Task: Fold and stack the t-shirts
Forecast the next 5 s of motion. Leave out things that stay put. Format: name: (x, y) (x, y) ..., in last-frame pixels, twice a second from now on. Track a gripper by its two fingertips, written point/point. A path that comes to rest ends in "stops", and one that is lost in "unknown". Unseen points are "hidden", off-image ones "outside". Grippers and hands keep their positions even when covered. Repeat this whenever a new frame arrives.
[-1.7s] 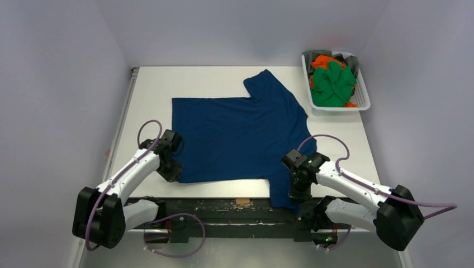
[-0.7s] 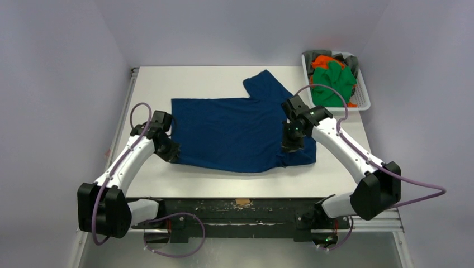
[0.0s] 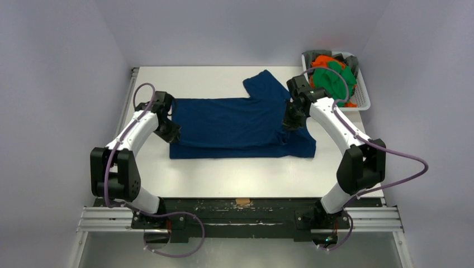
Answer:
navy blue t-shirt with cartoon print: (245, 123) (245, 122) (245, 122) (245, 122) (245, 122) (245, 122) (245, 122) (245, 122) (245, 122) (248, 126) (256, 140)
robot's left gripper: (177, 141)/(177, 141) (175, 136)/(181, 130) (172, 138)/(187, 123) (179, 147)/(194, 133) (179, 148)/(194, 134) (181, 144)/(195, 129) (184, 140)/(198, 126) (183, 140)/(198, 126) (195, 136)/(209, 124) (197, 141)/(212, 129) (203, 162)/(220, 151)
robot's right gripper: (284, 129)/(284, 129) (281, 112)/(283, 113) (277, 112)/(294, 116) (269, 128)/(284, 132) (255, 112)/(269, 117) (248, 97)/(261, 101) (255, 115)/(270, 118) (242, 108)/(257, 108) (266, 121)/(283, 124) (272, 130)/(288, 135) (286, 152)/(302, 161)

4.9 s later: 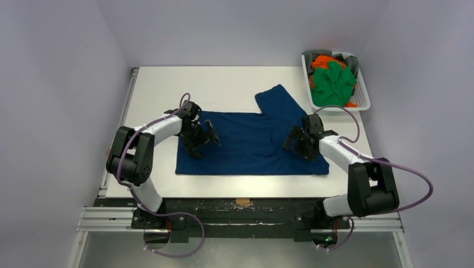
navy blue t-shirt with cartoon print: (256, 139) (257, 147) (259, 155) (259, 157) (259, 157) (259, 157) (261, 157) (266, 156) stops
robot's left gripper: (203, 158)/(219, 147) (206, 174)/(223, 163) (201, 177)/(219, 166) (182, 132)/(197, 119) (177, 122)/(191, 109) (178, 127)/(192, 115) (179, 128)/(193, 116) (185, 132)/(199, 119) (192, 131)/(202, 122) (196, 130)/(202, 125) (199, 131)/(199, 131)
robot's right gripper: (284, 149)/(300, 157) (293, 164)/(309, 174) (297, 161)/(315, 171) (291, 132)/(309, 139) (287, 128)/(304, 134) (286, 134)/(303, 140) (290, 146)/(307, 153) (299, 143)/(315, 152) (302, 144)/(318, 153) (305, 143)/(321, 152) (304, 140)/(321, 149)

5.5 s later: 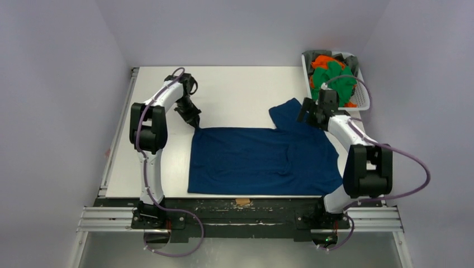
navy blue t-shirt with cartoon print: (270, 156) (269, 157) (269, 157) (269, 157) (269, 158) (268, 163) (268, 168) stops
robot's left gripper: (198, 129)/(198, 129) (197, 128)/(197, 128) (194, 129)/(194, 129) (194, 129)/(194, 129) (194, 131)/(194, 131) (194, 141)/(194, 141) (193, 149)/(193, 149) (186, 165)/(194, 162) (197, 146)/(215, 137) (197, 163)/(216, 155) (193, 158)/(212, 151)
robot's right gripper: (298, 119)/(315, 124) (284, 86)/(297, 89) (283, 96)/(294, 98) (289, 100)/(289, 100) (296, 101)/(296, 101) (314, 121)/(314, 121) (326, 140)/(326, 140) (320, 172)/(331, 177) (294, 147)/(311, 155) (280, 156)/(294, 160) (270, 178)/(284, 179)

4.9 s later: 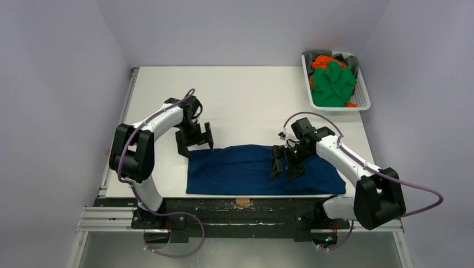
navy blue t-shirt with cartoon print: (268, 170) (268, 170) (257, 157) (244, 141) (236, 129) (235, 128) (235, 128) (235, 128) (235, 131) (235, 134) (237, 125)
robot's left gripper: (193, 159)/(212, 152) (194, 157)/(213, 150) (193, 169)/(212, 161) (200, 181)/(220, 174) (215, 183)/(235, 179) (195, 177)/(216, 172) (193, 182)/(207, 178) (201, 181)/(201, 181) (198, 183)/(198, 183) (203, 174)/(203, 174) (215, 145)/(215, 145)
robot's right gripper: (270, 178)/(284, 180) (279, 160)/(295, 164) (277, 141)/(292, 146) (244, 91)/(255, 95) (219, 84)/(230, 85) (227, 76)/(242, 74) (236, 172)/(248, 166) (233, 190)/(243, 183) (244, 191)/(244, 191) (241, 196)/(241, 196) (242, 161)/(242, 161)

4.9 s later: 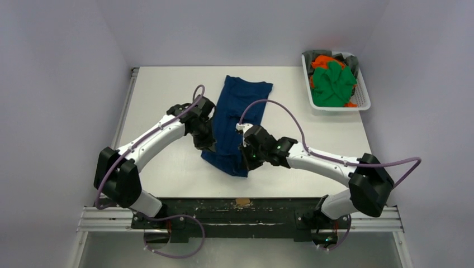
navy blue t-shirt with cartoon print: (237, 126) (238, 121) (238, 118) (238, 117) (238, 117) (238, 117) (239, 117) (235, 123) (233, 121) (234, 117) (235, 108)
robot's left gripper: (214, 151)/(214, 151) (216, 130)/(216, 130) (218, 119)/(218, 119) (210, 116)/(225, 110) (199, 132)/(218, 125) (203, 147)/(212, 143) (210, 148)/(210, 148) (203, 145)/(203, 145) (203, 127)/(203, 127) (213, 102)/(213, 102) (213, 90)/(213, 90)
robot's right gripper: (242, 167)/(242, 167) (250, 141)/(250, 141) (251, 125)/(251, 125) (249, 119)/(260, 119) (253, 129)/(265, 127) (247, 156)/(255, 151) (249, 156)/(251, 154) (249, 157)/(249, 157) (252, 138)/(252, 138) (260, 107)/(260, 107) (259, 91)/(259, 91)

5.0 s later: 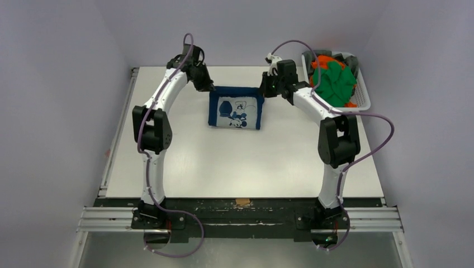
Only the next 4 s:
navy blue t-shirt with cartoon print: (236, 107) (239, 106) (239, 106) (239, 106) (230, 107) (182, 97) (167, 94) (162, 94) (158, 93)
robot's left gripper: (214, 89)/(214, 89) (213, 92)/(225, 85) (212, 96)/(224, 89) (221, 106)/(222, 105) (213, 107)/(213, 107) (164, 95)/(164, 95) (141, 89)/(141, 89) (125, 82)/(142, 71) (188, 99)/(205, 92)
robot's right gripper: (259, 91)/(259, 91) (261, 89)/(268, 89) (262, 90)/(275, 91) (262, 93)/(274, 94) (264, 93)/(276, 93) (273, 91)/(289, 92) (276, 91)/(293, 92) (278, 92)/(296, 93) (287, 116)/(305, 120)

